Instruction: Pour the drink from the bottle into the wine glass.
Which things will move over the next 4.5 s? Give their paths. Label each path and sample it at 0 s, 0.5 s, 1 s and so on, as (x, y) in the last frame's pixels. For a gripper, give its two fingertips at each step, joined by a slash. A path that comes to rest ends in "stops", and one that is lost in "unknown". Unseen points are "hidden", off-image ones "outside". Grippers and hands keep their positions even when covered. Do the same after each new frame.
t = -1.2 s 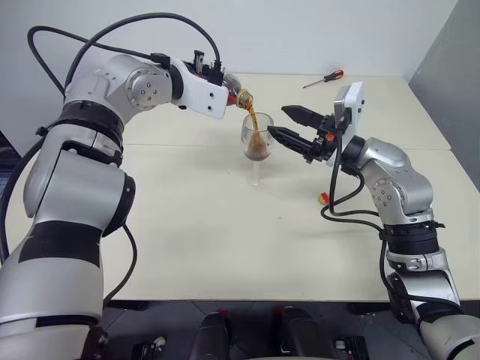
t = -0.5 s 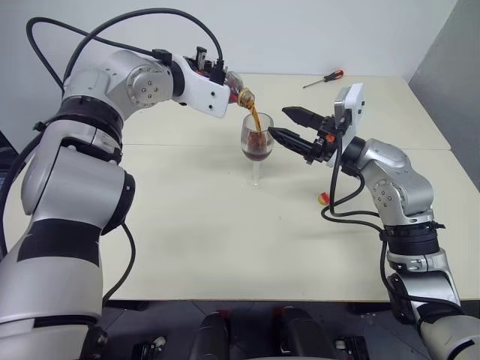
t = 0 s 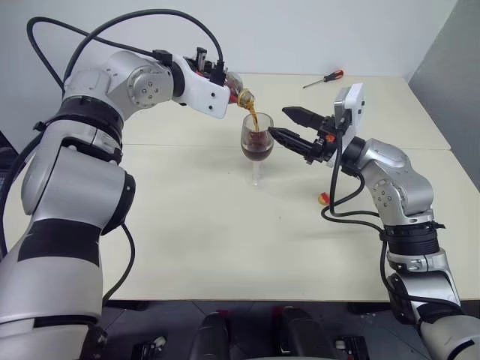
clear plastic drink bottle with red label: (212, 79) (212, 80) (203, 67) (194, 53) (180, 78) (170, 115) (159, 151) (157, 158) stops
left gripper: (211, 63)/(207, 87) (211, 64)/(207, 88) (197, 57)/(207, 74) (183, 51)/(206, 61) (166, 80)/(195, 82) (157, 112)/(187, 112) (147, 143)/(178, 142) (141, 162)/(174, 163) (131, 187)/(167, 187) (150, 198)/(185, 199)
right gripper: (268, 128)/(282, 110) (268, 128)/(282, 110) (267, 147)/(280, 126) (267, 166)/(278, 142) (259, 194)/(269, 169) (254, 191)/(266, 168) (249, 187)/(264, 167) (249, 186)/(264, 167) (292, 185)/(311, 175) (326, 196)/(351, 194)

